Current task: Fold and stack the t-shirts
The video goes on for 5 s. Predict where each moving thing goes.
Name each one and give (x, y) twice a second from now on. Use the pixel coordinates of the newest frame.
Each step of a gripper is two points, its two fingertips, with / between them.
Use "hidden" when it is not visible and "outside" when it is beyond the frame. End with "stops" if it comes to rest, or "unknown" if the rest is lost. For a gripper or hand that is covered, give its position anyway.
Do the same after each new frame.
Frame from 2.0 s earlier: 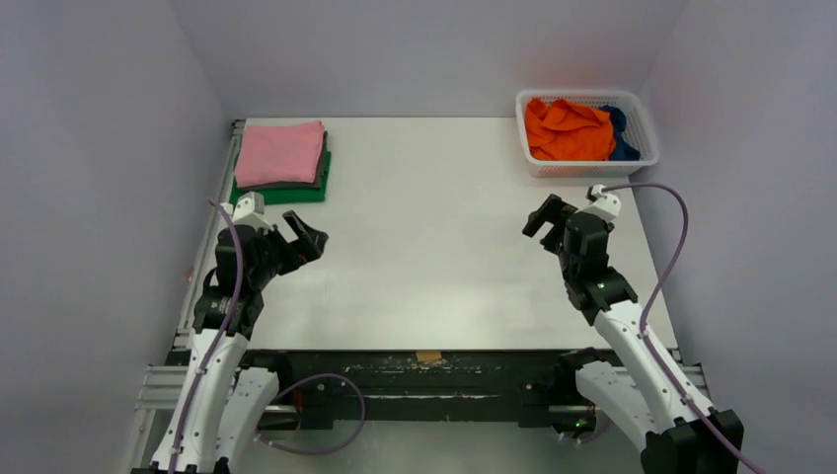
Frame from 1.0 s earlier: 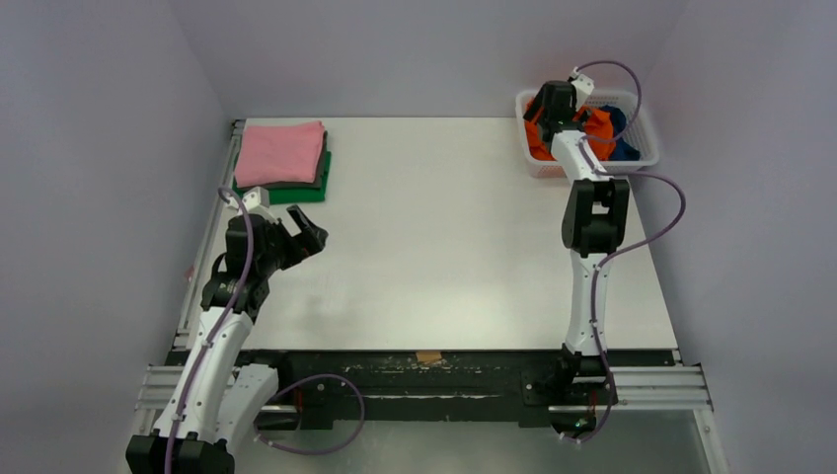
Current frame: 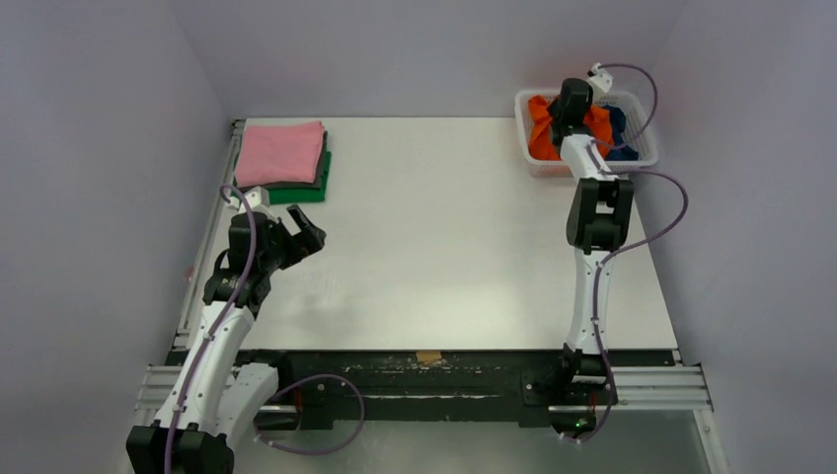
orange t-shirt: (569, 130) (566, 82) (439, 123) (427, 251) (426, 254) (426, 255) (416, 231) (396, 216) (398, 255) (399, 264) (399, 264)
robot's left gripper: (291, 249)/(322, 232) (295, 249)/(325, 233) (297, 252)/(326, 236) (304, 262)/(333, 245) (328, 271)/(355, 254) (359, 250)/(374, 241) (364, 226)/(364, 226) (297, 223)/(297, 223) (322, 210)/(336, 205) (353, 254)/(388, 251) (377, 333)/(404, 341)
robot's right gripper: (560, 96)/(560, 96) (571, 15)/(571, 15) (445, 67)/(445, 67) (491, 201)/(526, 209) (475, 230)/(507, 234) (462, 212)/(485, 215) (491, 203)/(491, 203) (523, 179)/(523, 179) (511, 213)/(512, 213) (532, 235)/(565, 253) (522, 234)/(556, 250)

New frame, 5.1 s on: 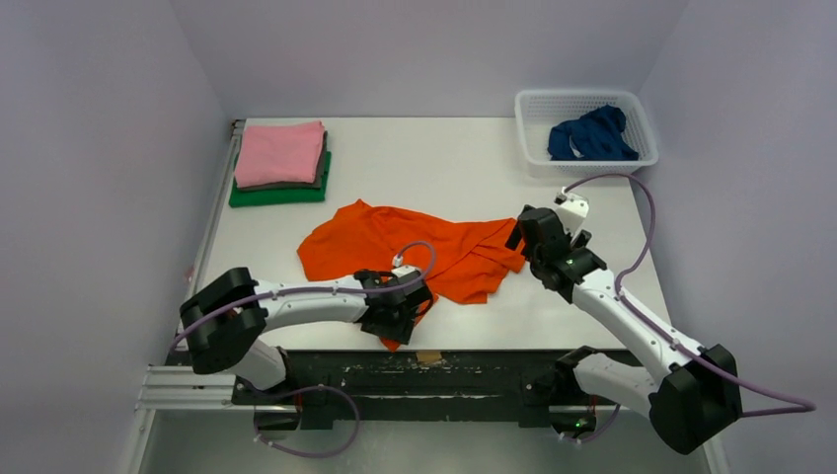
orange t-shirt: (399, 264) (403, 261) (413, 255) (422, 250) (408, 238) (367, 251) (403, 271) (439, 272) stops
robot's left gripper: (383, 334)/(402, 340) (383, 322)/(383, 322) (349, 274)/(349, 274) (343, 268)/(343, 268) (295, 206)/(295, 206) (176, 198)/(176, 198) (305, 120)/(305, 120) (350, 162)/(383, 170) (357, 162)/(393, 161) (365, 227)/(397, 220) (416, 234)/(448, 228)
robot's right gripper: (520, 235)/(554, 251) (525, 230)/(557, 247) (517, 224)/(539, 234) (528, 231)/(528, 231) (545, 180)/(545, 180) (629, 152)/(629, 152) (593, 129)/(593, 129) (534, 191)/(547, 196) (520, 198)/(551, 213) (492, 232)/(521, 243) (505, 229)/(533, 244)

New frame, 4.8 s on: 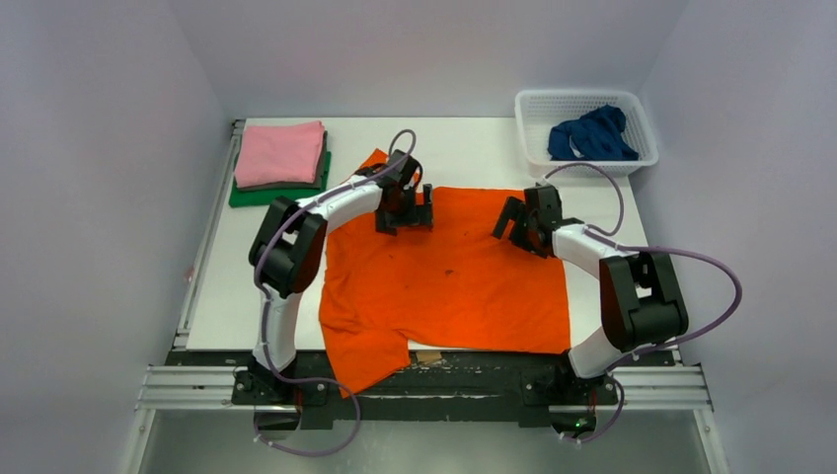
orange t-shirt: (438, 271) (450, 270) (450, 270) (450, 270) (448, 270) (442, 271) (439, 271) (439, 264) (436, 245) (433, 237) (433, 237)
robot's left gripper: (399, 234)/(431, 229) (448, 232)/(478, 226) (375, 231)/(407, 224) (344, 261)/(358, 255) (345, 261)/(345, 261) (338, 267)/(358, 265) (331, 253)/(365, 242) (350, 242)/(379, 228) (360, 211)/(388, 195) (351, 205)/(381, 189) (329, 296)/(364, 284)
robot's right gripper: (496, 232)/(525, 245) (515, 227)/(543, 244) (507, 226)/(537, 239) (502, 234)/(532, 245) (503, 237)/(532, 248) (503, 245)/(532, 255) (502, 245)/(532, 256) (503, 238)/(532, 251) (501, 201)/(528, 215) (511, 202)/(539, 218) (536, 237)/(564, 259)

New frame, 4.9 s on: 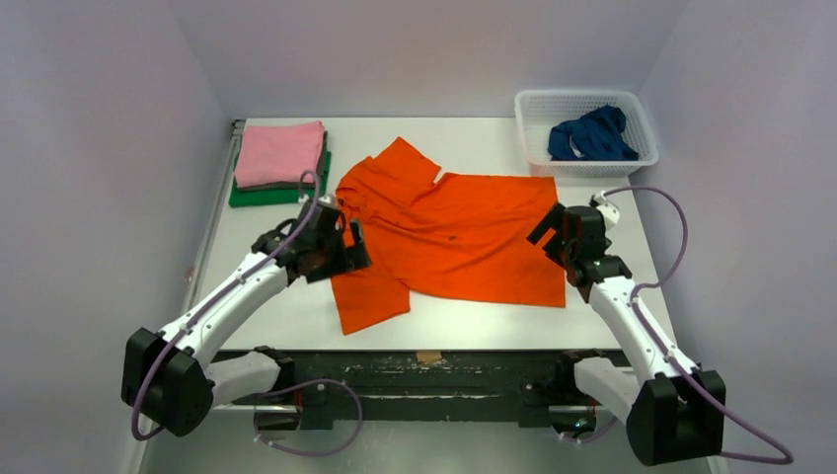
orange t-shirt: (433, 237) (433, 237) (434, 236) (434, 237) (433, 239) (432, 251) (436, 256) (438, 249) (438, 236) stops
robot's left gripper: (334, 277)/(369, 265) (331, 330)/(353, 323) (362, 323)/(362, 323) (359, 328)/(359, 328) (354, 334)/(354, 334) (347, 344)/(347, 344) (346, 358)/(346, 358) (367, 292)/(367, 292) (363, 235)/(363, 235) (345, 223)/(368, 210) (347, 260)/(381, 245)
robot's right gripper: (534, 231)/(563, 253) (543, 242)/(571, 265) (546, 244)/(574, 268) (543, 280)/(564, 301) (549, 292)/(549, 292) (555, 289)/(555, 289) (562, 304)/(562, 304) (554, 285)/(554, 285) (552, 246)/(552, 246) (550, 226)/(564, 239) (531, 235)/(554, 254)

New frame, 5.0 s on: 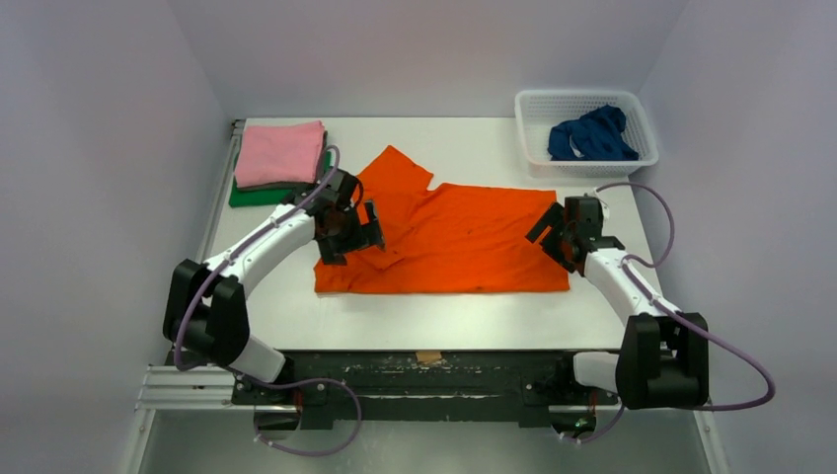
orange t-shirt: (438, 236) (438, 236) (438, 236) (438, 234) (438, 233) (437, 237) (436, 256) (435, 269) stops
robot's left gripper: (349, 262)/(383, 248) (371, 269)/(391, 261) (387, 249)/(387, 249) (394, 226)/(411, 223) (377, 213)/(412, 210) (355, 262)/(387, 251) (347, 297)/(379, 284) (330, 307)/(364, 293) (345, 186)/(378, 173) (367, 180)/(395, 171) (381, 184)/(399, 177)
robot's right gripper: (530, 235)/(553, 254) (523, 244)/(545, 261) (523, 246)/(545, 262) (524, 247)/(545, 264) (526, 244)/(549, 260) (497, 249)/(520, 260) (508, 278)/(532, 291) (514, 274)/(540, 290) (532, 218)/(563, 238) stops

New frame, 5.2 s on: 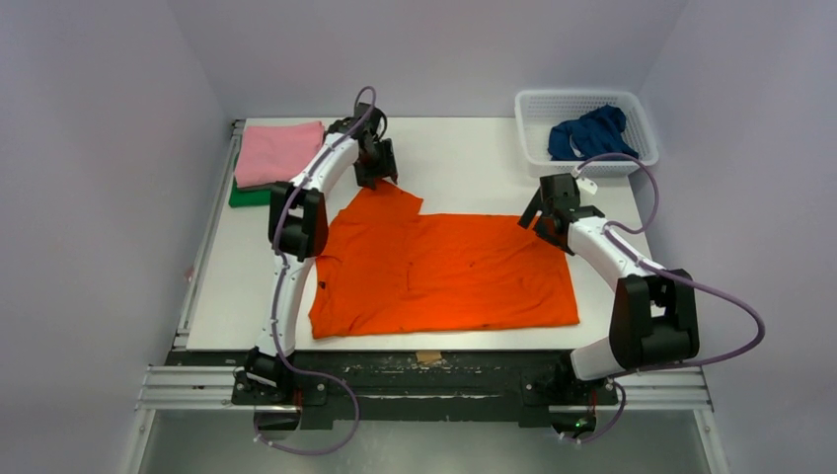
robot's left gripper: (378, 187)/(396, 182) (365, 179)/(382, 172) (369, 175)/(387, 166) (383, 187)/(395, 183) (380, 201)/(389, 200) (385, 201)/(385, 201) (376, 196)/(376, 196) (377, 195)/(377, 195) (375, 199)/(375, 199) (373, 207)/(373, 207) (366, 222)/(366, 222)
robot's right gripper: (530, 224)/(560, 241) (530, 220)/(561, 238) (530, 221)/(561, 239) (530, 221)/(560, 239) (530, 221)/(560, 239) (531, 220)/(561, 238) (534, 208)/(564, 225) (537, 206)/(559, 217) (544, 212)/(559, 220) (553, 221)/(554, 222) (557, 219)/(557, 219)

